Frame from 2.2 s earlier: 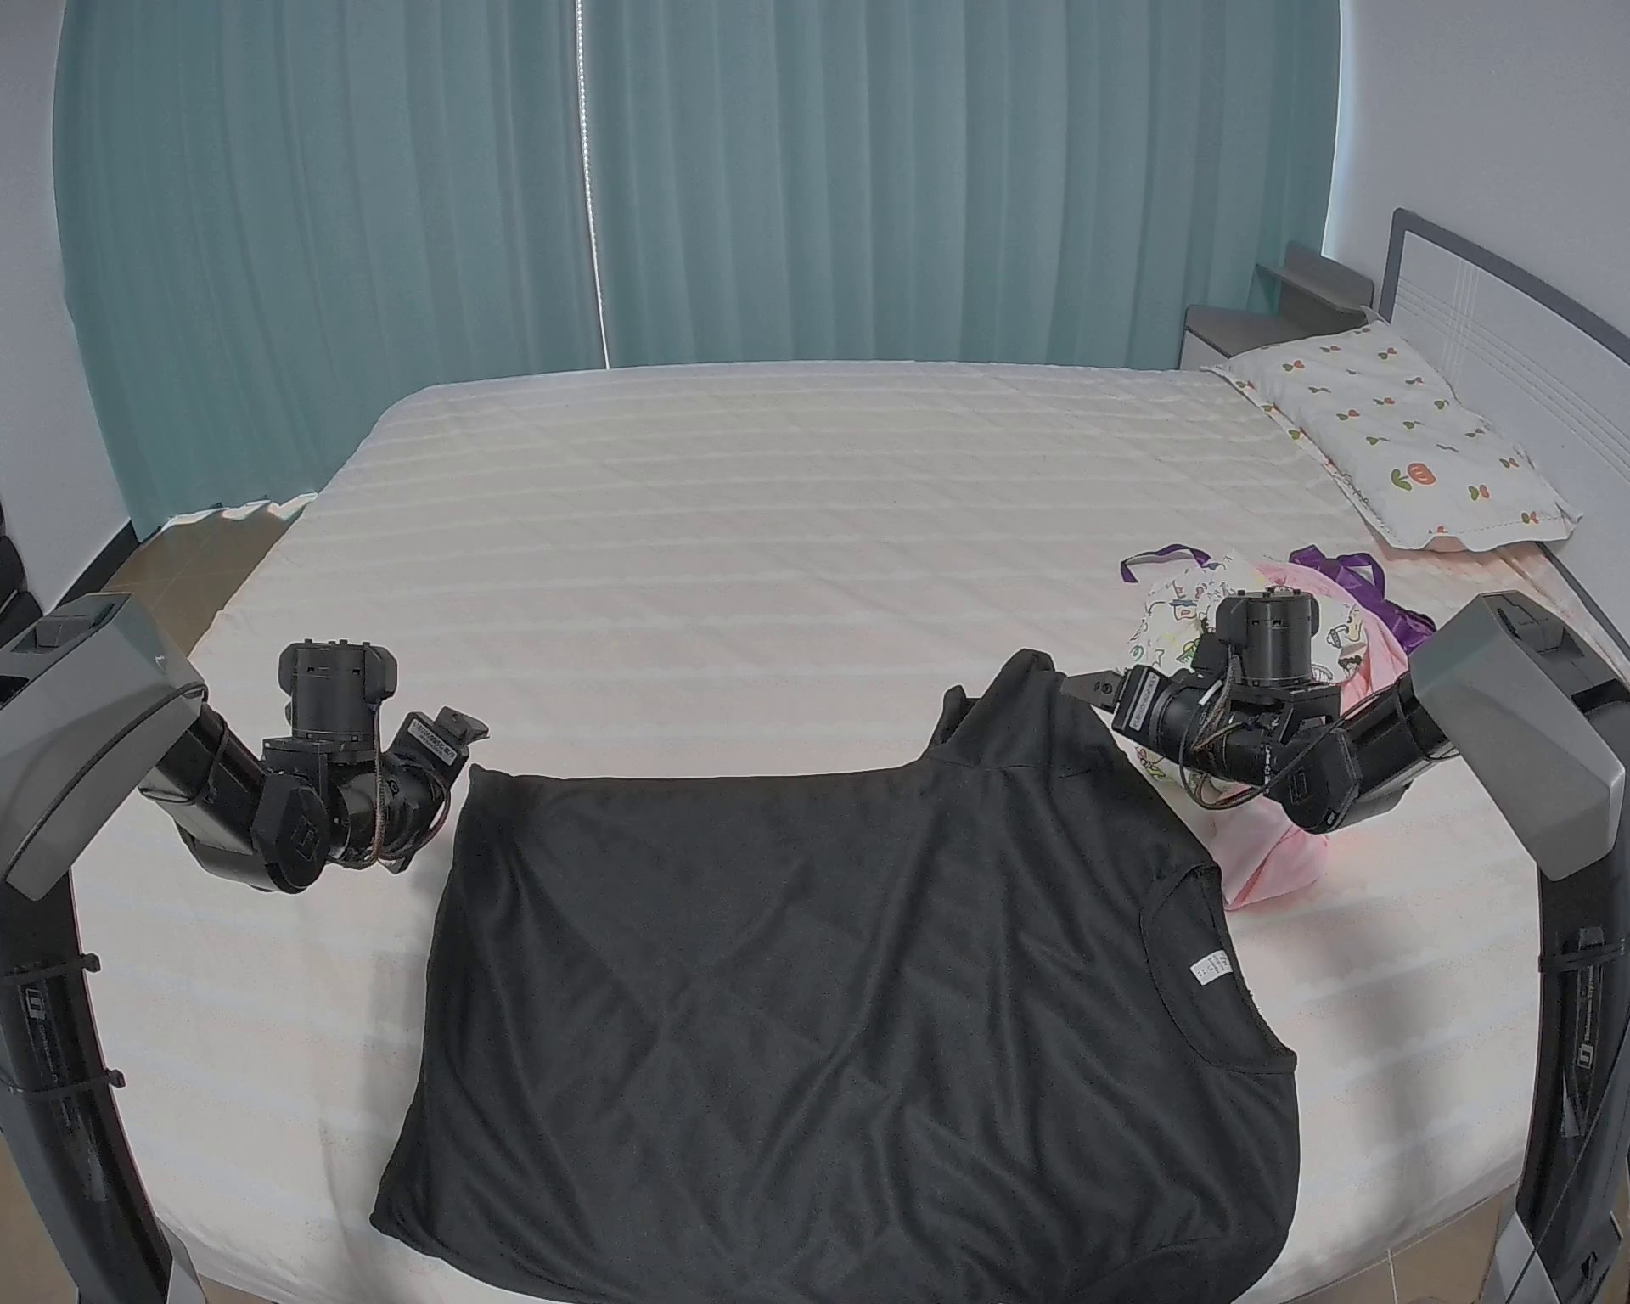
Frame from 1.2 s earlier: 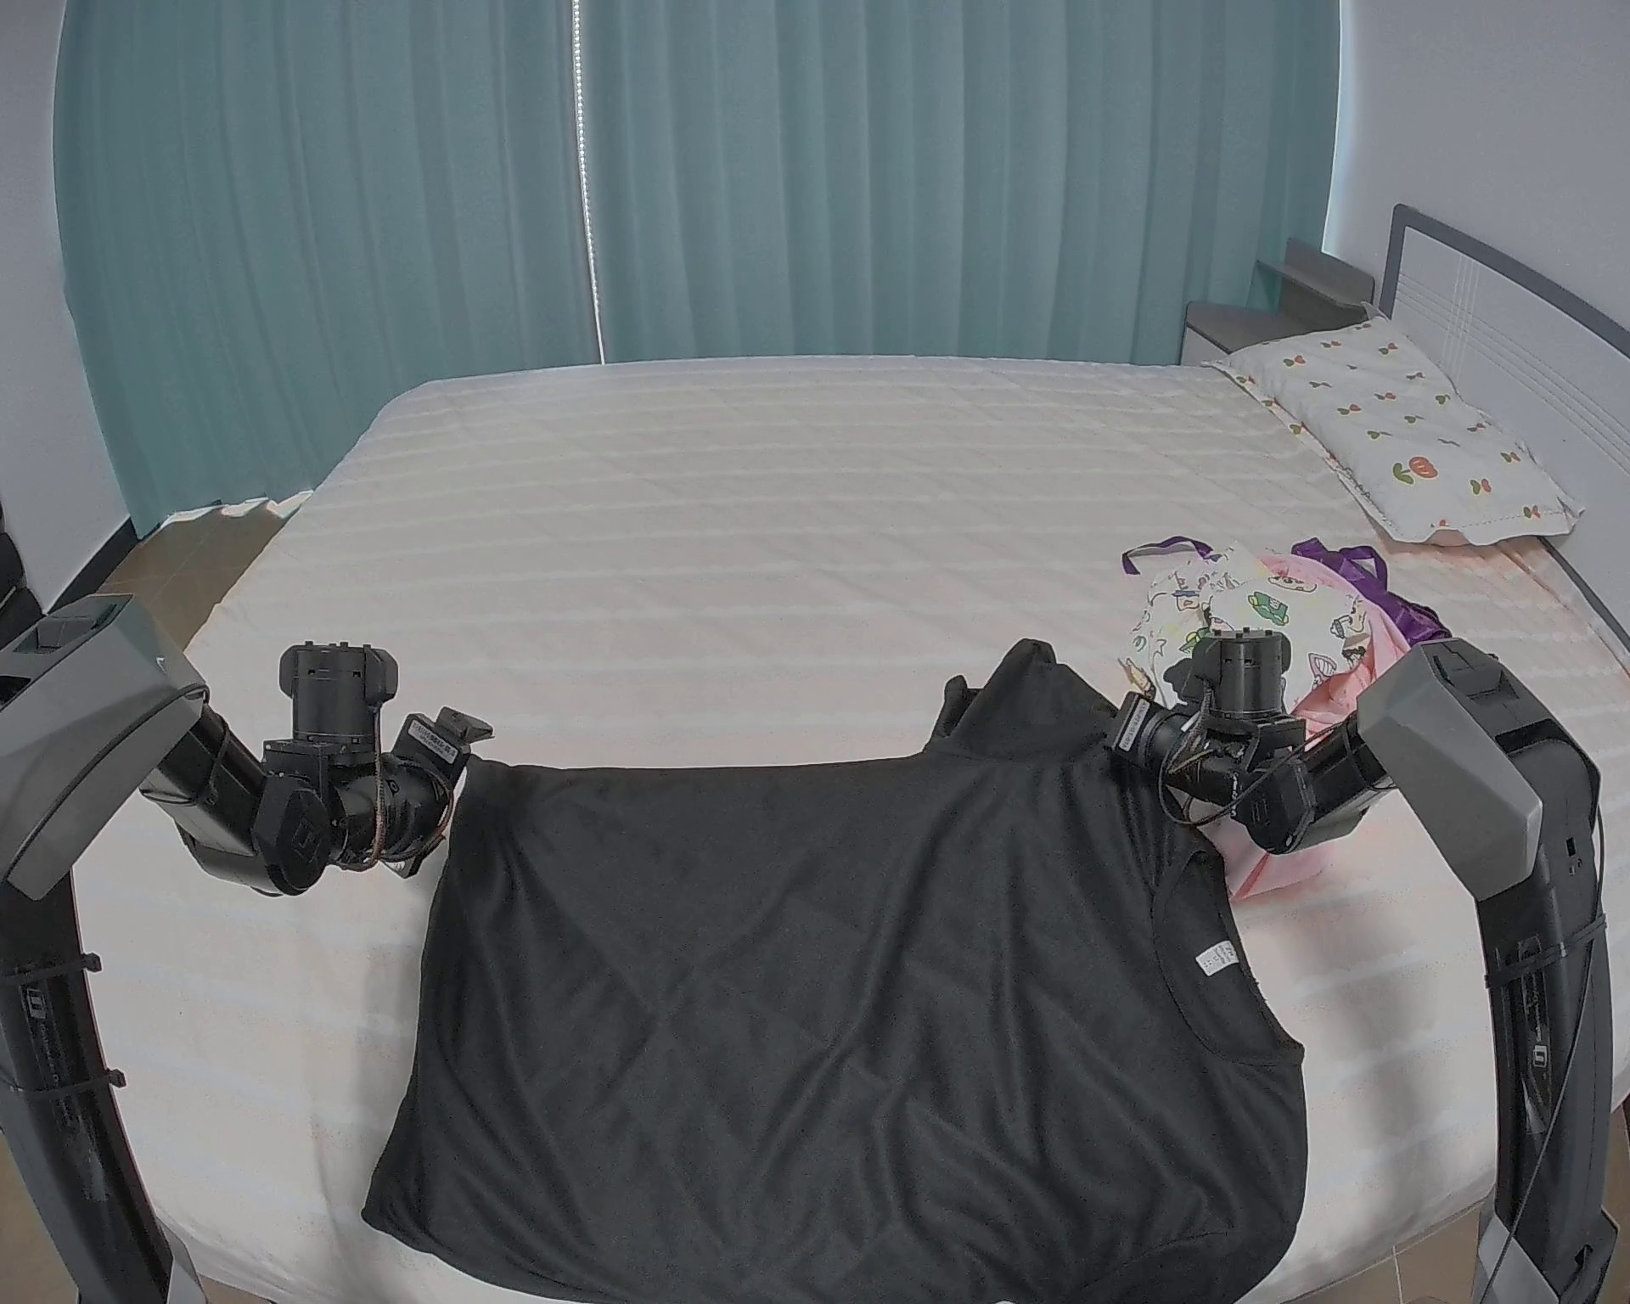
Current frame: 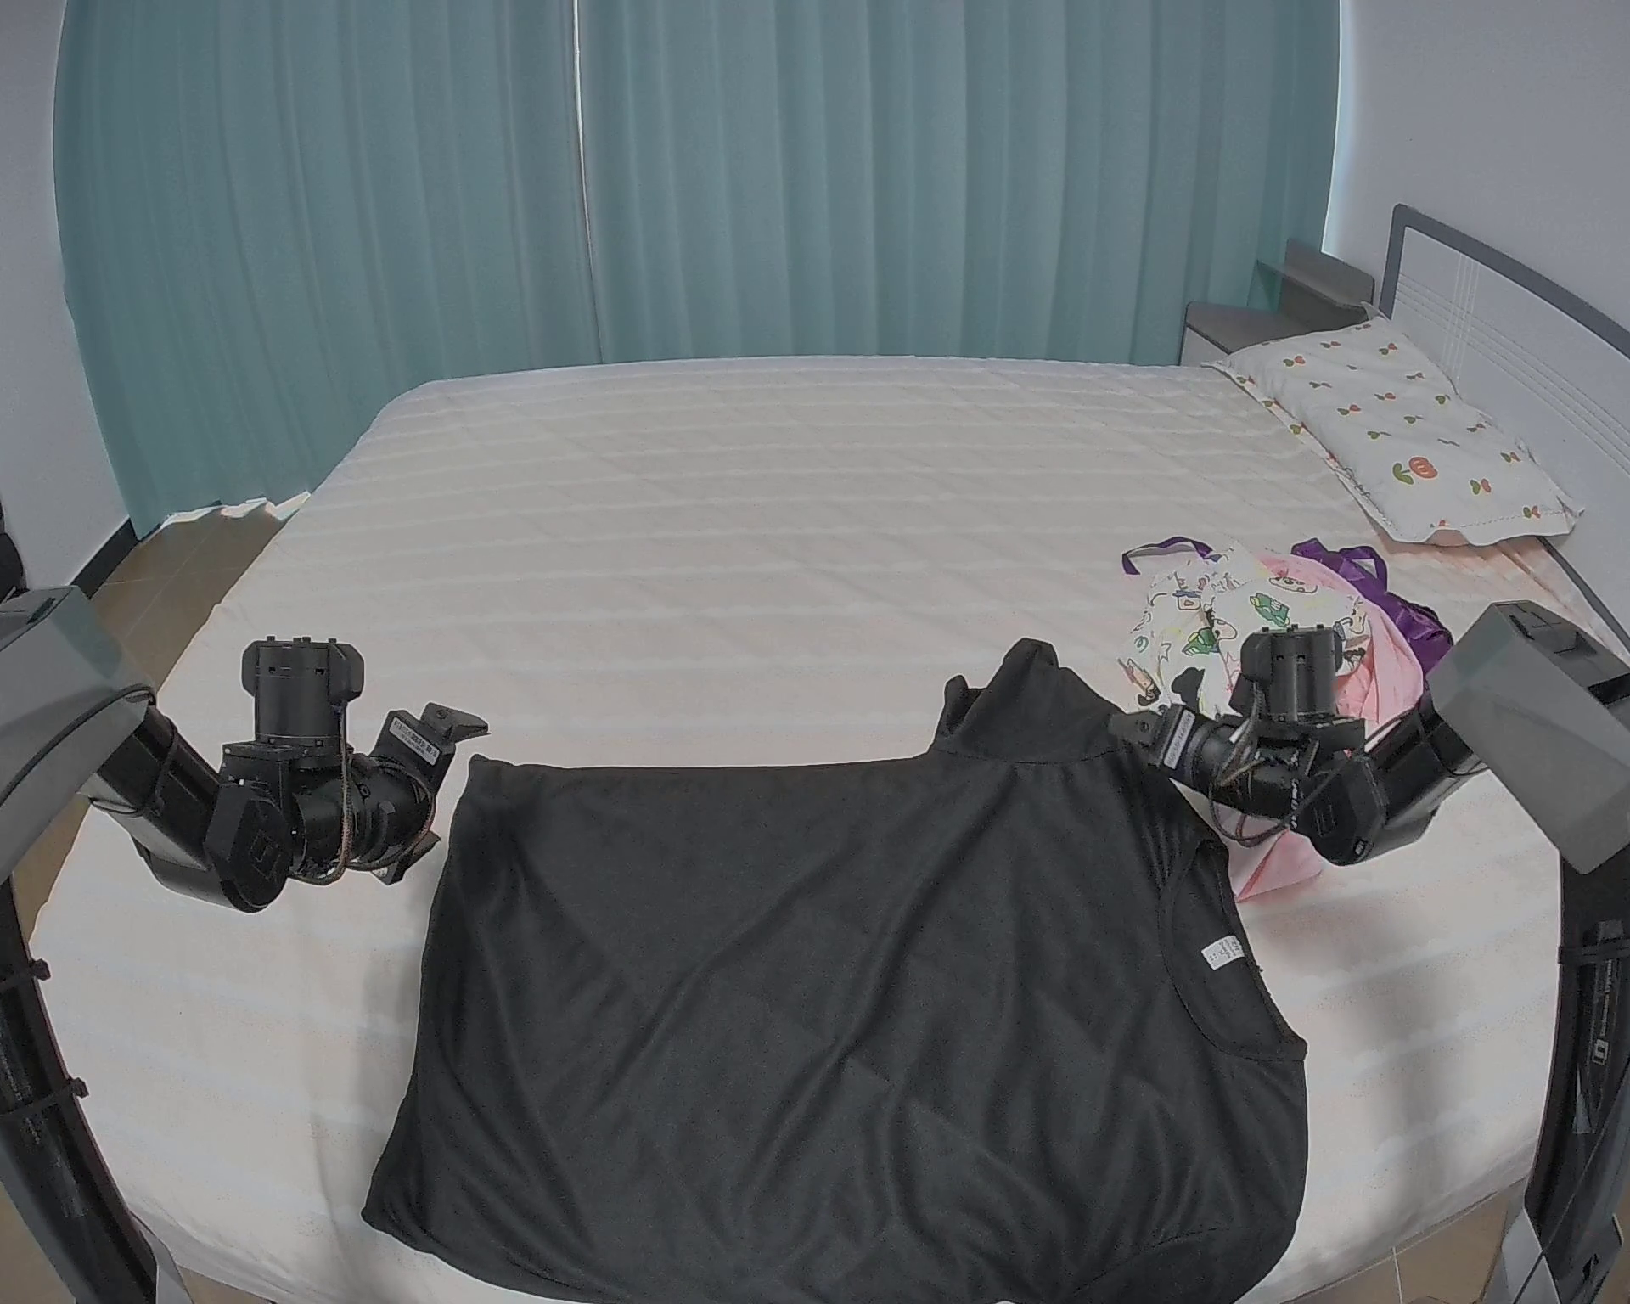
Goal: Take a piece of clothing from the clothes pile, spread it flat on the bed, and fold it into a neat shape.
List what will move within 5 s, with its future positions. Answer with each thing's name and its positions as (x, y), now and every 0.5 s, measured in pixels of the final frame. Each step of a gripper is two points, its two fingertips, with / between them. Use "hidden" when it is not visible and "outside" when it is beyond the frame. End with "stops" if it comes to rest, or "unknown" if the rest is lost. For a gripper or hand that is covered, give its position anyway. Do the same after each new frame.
black T-shirt: (861, 1006) (861, 997) (862, 967) (863, 922) stops
robot's left gripper: (437, 835)/(484, 730) (430, 893)/(484, 786) (430, 956)/(490, 849) (428, 964)/(489, 856) (428, 969)/(489, 862) (429, 969)/(490, 862) (411, 1025)/(495, 948) (403, 1076)/(495, 1009) (407, 1100)/(501, 1038) (417, 1113)/(511, 1052) (416, 1125)/(510, 1066)
robot's right gripper: (1121, 721)/(1202, 763) (1186, 870)/(1277, 897) (1218, 915)/(1308, 940) (1211, 970)/(1307, 987) (1211, 972)/(1308, 988) (1211, 972)/(1308, 987) (1195, 990)/(1290, 998) (1191, 1041)/(1282, 1044) (1177, 1046)/(1265, 1050) (1190, 1025)/(1272, 1042) (1205, 1020)/(1288, 1042)

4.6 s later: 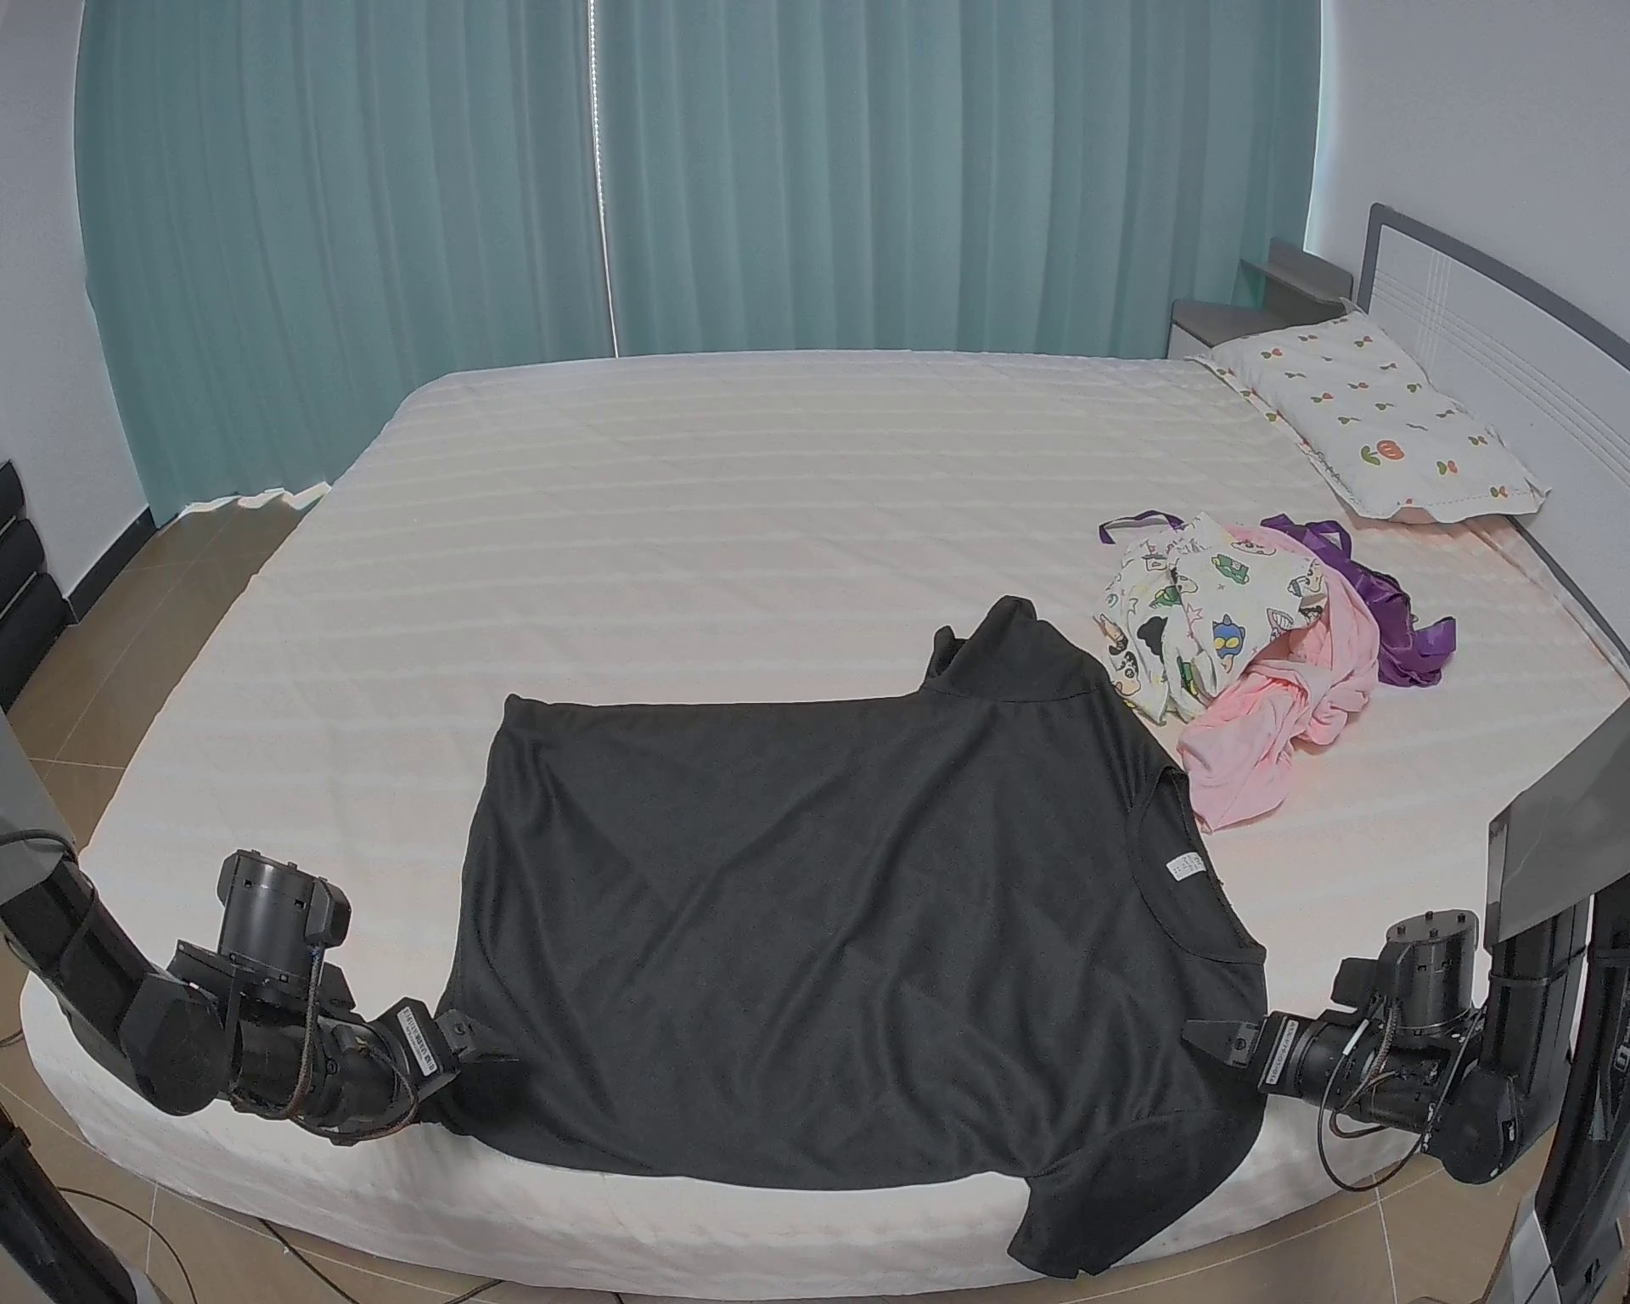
black T-shirt: (863, 930) (863, 930) (862, 932) (861, 934) (858, 935) (863, 935) (861, 935) (860, 926) (859, 917) (857, 907) (853, 896)
robot's left gripper: (418, 1114)/(511, 1052) (416, 1126)/(510, 1068) (441, 1164)/(447, 1162) (433, 1152)/(439, 1150) (450, 1150)/(456, 1148) (448, 1145)/(454, 1142) (447, 1142)/(453, 1139) (449, 1138)/(454, 1135) (442, 1119)/(447, 1116) (438, 1106)/(443, 1103) (443, 1106)/(448, 1103)
robot's right gripper: (1193, 1024)/(1276, 1042) (1207, 1020)/(1289, 1042) (1212, 1021)/(1295, 1043) (1209, 1027)/(1292, 1049) (1236, 1025)/(1240, 1027) (1263, 1004)/(1268, 1006) (1224, 1018)/(1273, 1032) (1180, 1019)/(1263, 1040) (1218, 952)/(1223, 954) (1205, 871)/(1209, 873) (1185, 861)/(1198, 867)

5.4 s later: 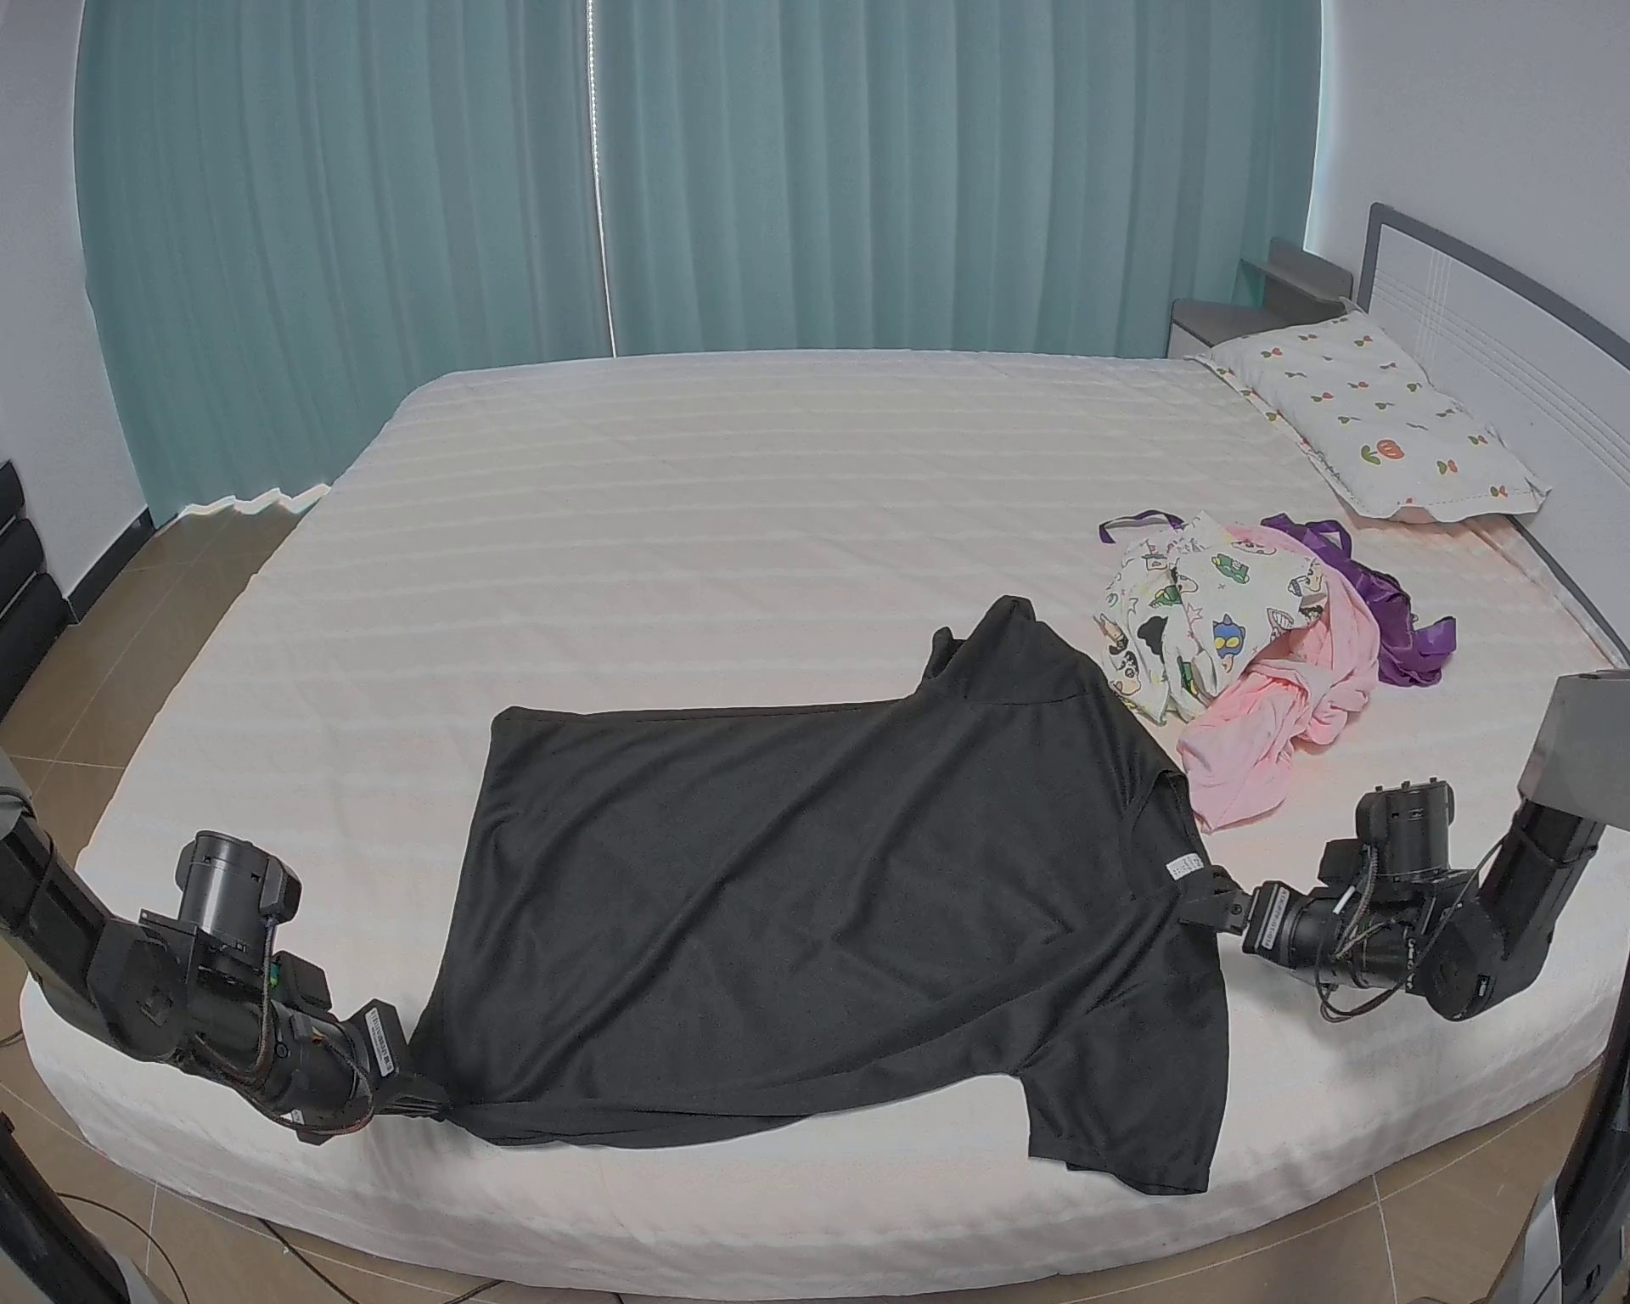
robot's left gripper: (443, 1103)/(447, 1099) (443, 1103)/(447, 1099) (442, 1102)/(447, 1099) (443, 1102)/(448, 1098) (440, 1099)/(445, 1095) (438, 1096)/(442, 1093) (421, 1106)/(427, 1103) (401, 1123)/(407, 1121) (396, 1142)/(402, 1140) (387, 1171)/(394, 1170) (388, 1151)/(394, 1150)
robot's right gripper: (1188, 906)/(1262, 944) (1182, 1043)/(1268, 1061) (1150, 1100)/(1241, 1108) (1155, 1104)/(1247, 1120) (1137, 1102)/(1221, 1113) (1206, 1102)/(1211, 1103) (1285, 1121)/(1289, 1122) (1342, 1141)/(1346, 1141) (1353, 1129)/(1357, 1129) (1354, 1144)/(1358, 1144) (1357, 1104)/(1361, 1104)

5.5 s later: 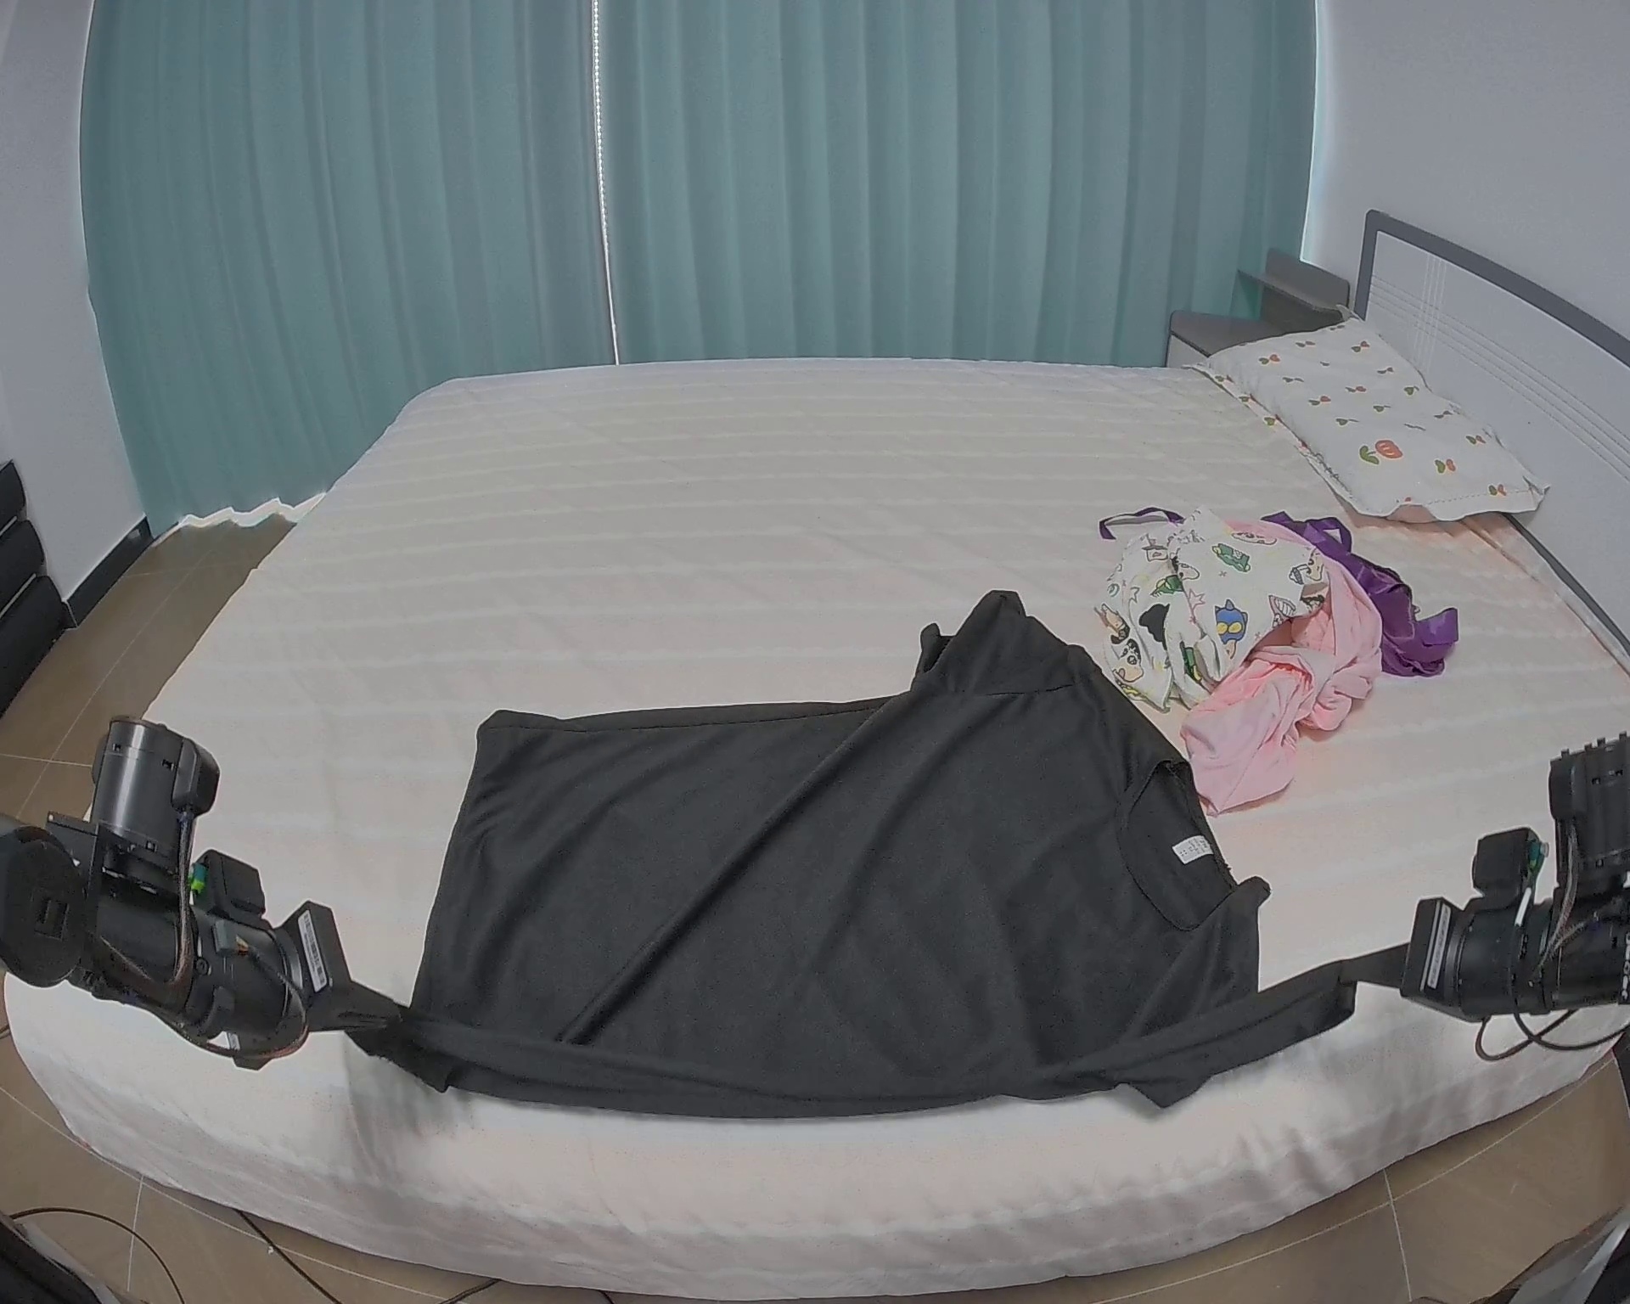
black T-shirt: (861, 899) (852, 890) (847, 863) (840, 850) stops
robot's left gripper: (391, 1020)/(396, 1016) (429, 919)/(434, 914) (442, 877)/(447, 871) (455, 864)/(459, 858) (455, 885)/(491, 829) (413, 911)/(472, 804) stops
robot's right gripper: (1350, 965)/(1354, 967) (1285, 854)/(1289, 856) (1242, 796)/(1246, 798) (1211, 783)/(1215, 786) (1177, 772)/(1215, 810) (1134, 721)/(1200, 802) (1080, 790)/(1155, 864) (1083, 806)/(1144, 872) (1134, 830)/(1138, 834) (1156, 822)/(1160, 827) (1177, 838)/(1182, 843)

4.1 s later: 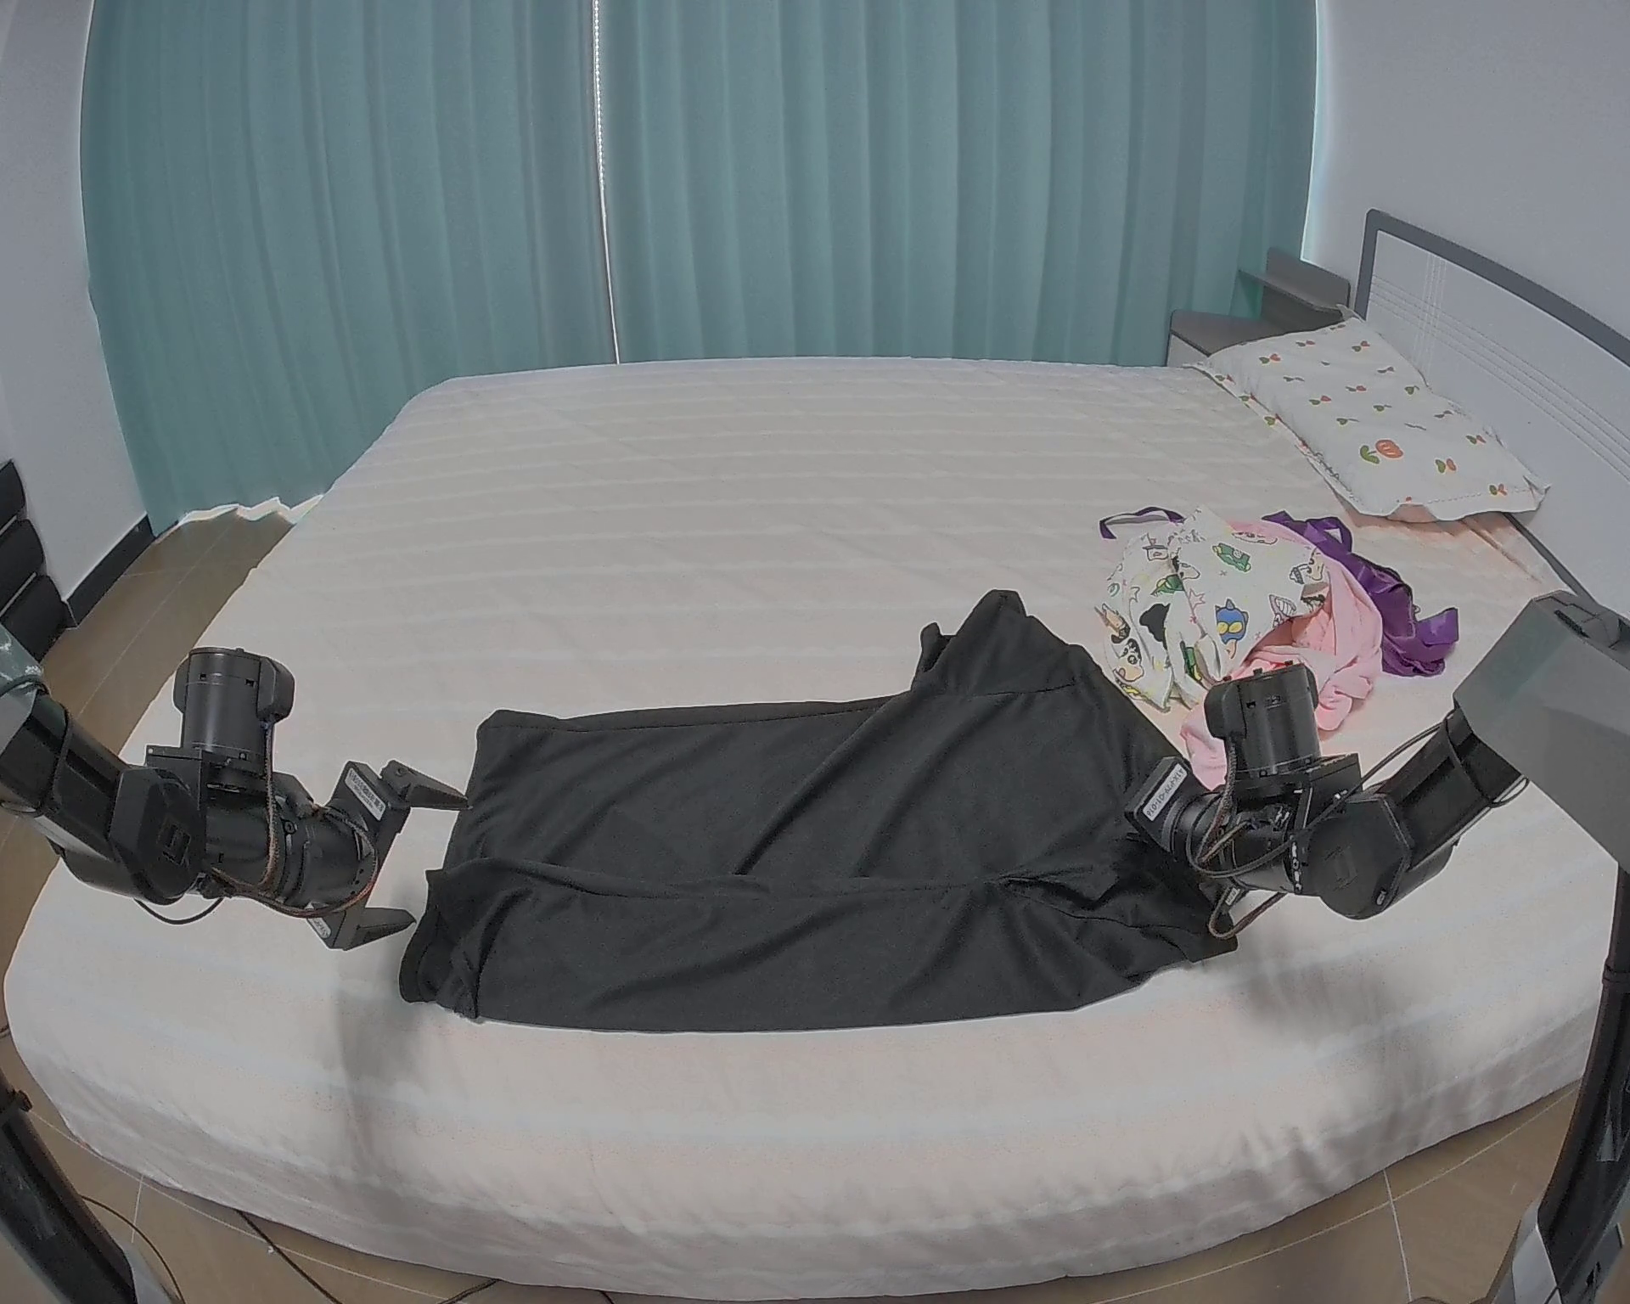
robot's right gripper: (1137, 825)/(1142, 829) (1158, 822)/(1162, 827) (1180, 855)/(1185, 860) (1157, 902)/(1196, 931) (1128, 949)/(1235, 1006) (1136, 948)/(1247, 1001) (1136, 945)/(1247, 999) (1130, 946)/(1244, 997) (1129, 947)/(1244, 995) (1131, 947)/(1247, 993) (1105, 885)/(1220, 929)

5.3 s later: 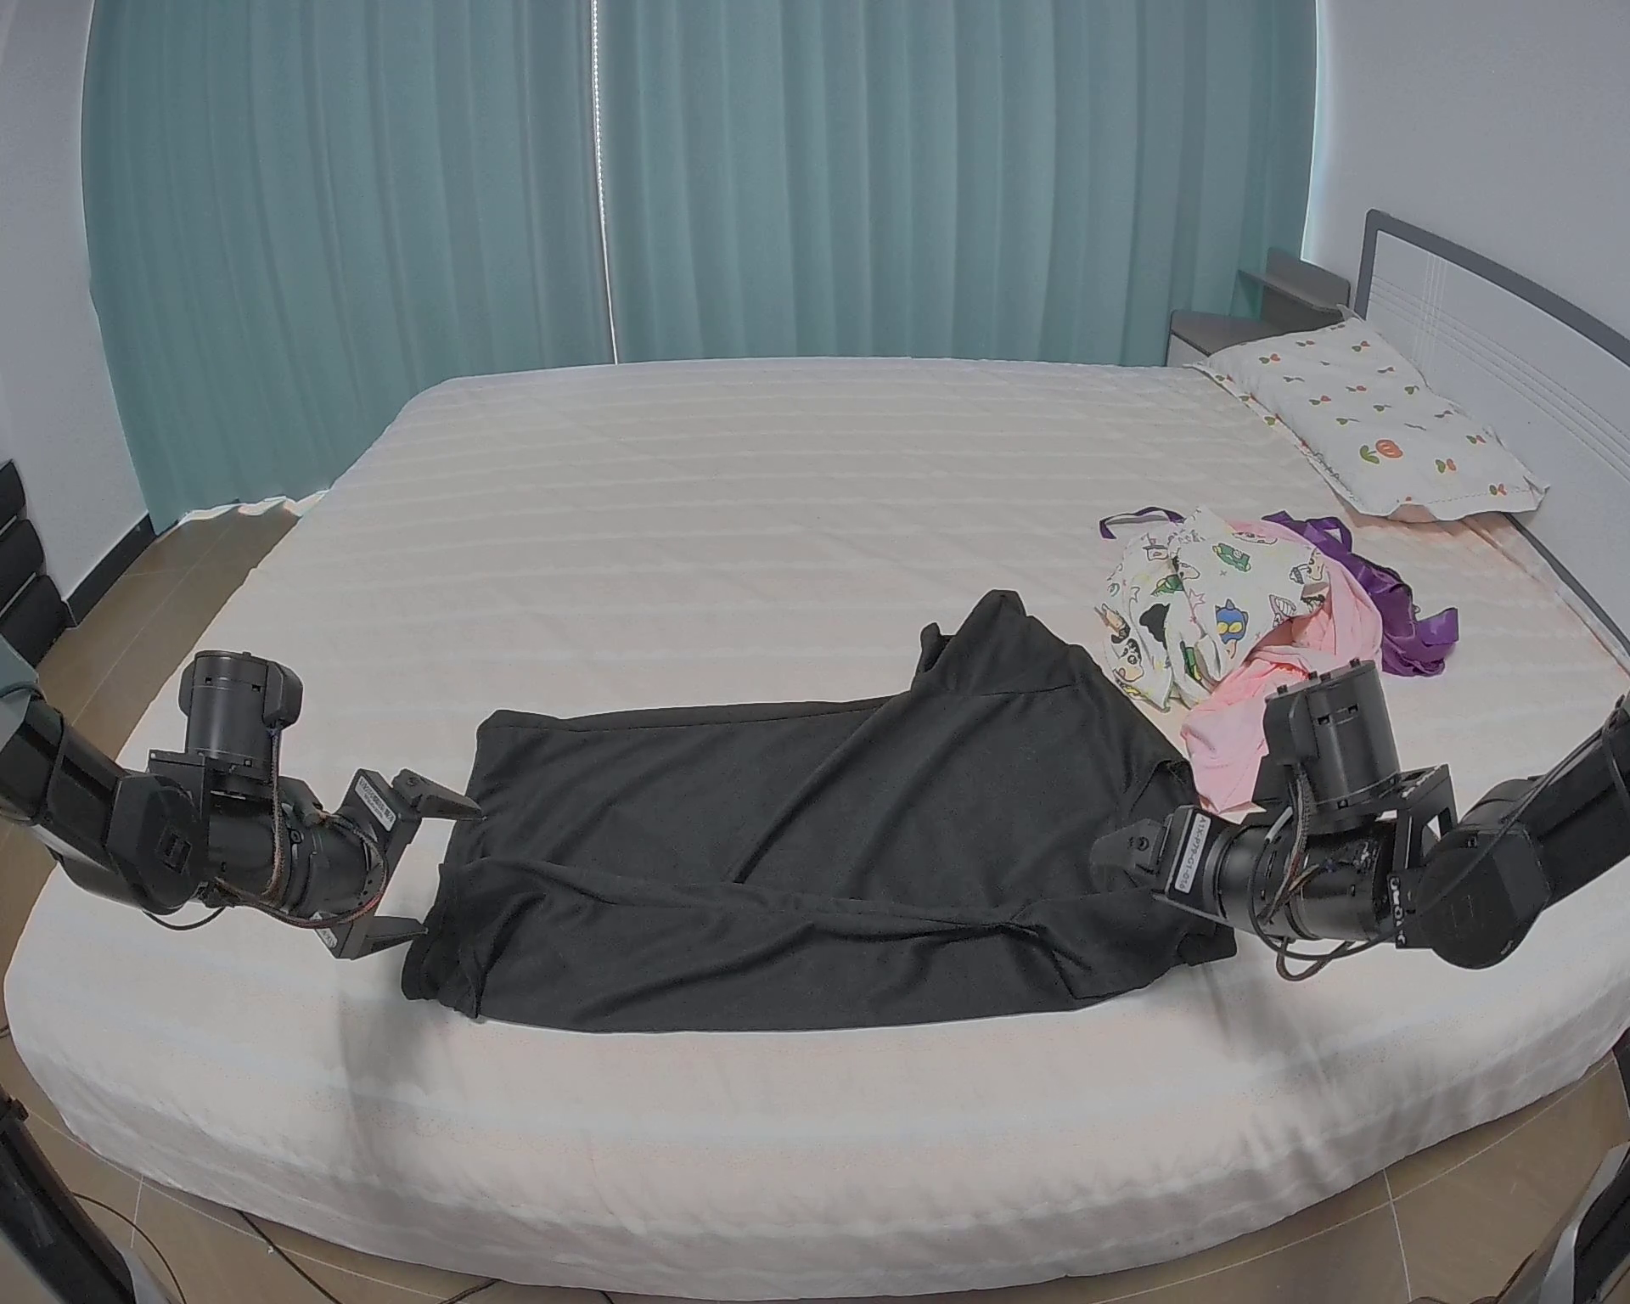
black T-shirt: (835, 848) (835, 848) (835, 848) (835, 848) (835, 848) (838, 877) (838, 919) stops
robot's left gripper: (423, 925)/(480, 815) (426, 925)/(484, 816) (431, 931)/(490, 823) (427, 927)/(485, 817) (428, 932)/(487, 823) (434, 939)/(494, 831) (434, 938)/(494, 830) (417, 945)/(491, 860) (403, 962)/(491, 897) (453, 958)/(481, 939) (444, 933)/(449, 930)
robot's right gripper: (1105, 844)/(1214, 889) (1126, 800)/(1221, 848) (1147, 729)/(1231, 793) (1188, 851)/(1275, 908) (1196, 873)/(1283, 928) (1190, 885)/(1278, 937) (1186, 886)/(1273, 939) (1190, 878)/(1274, 928) (1185, 900)/(1269, 944) stops

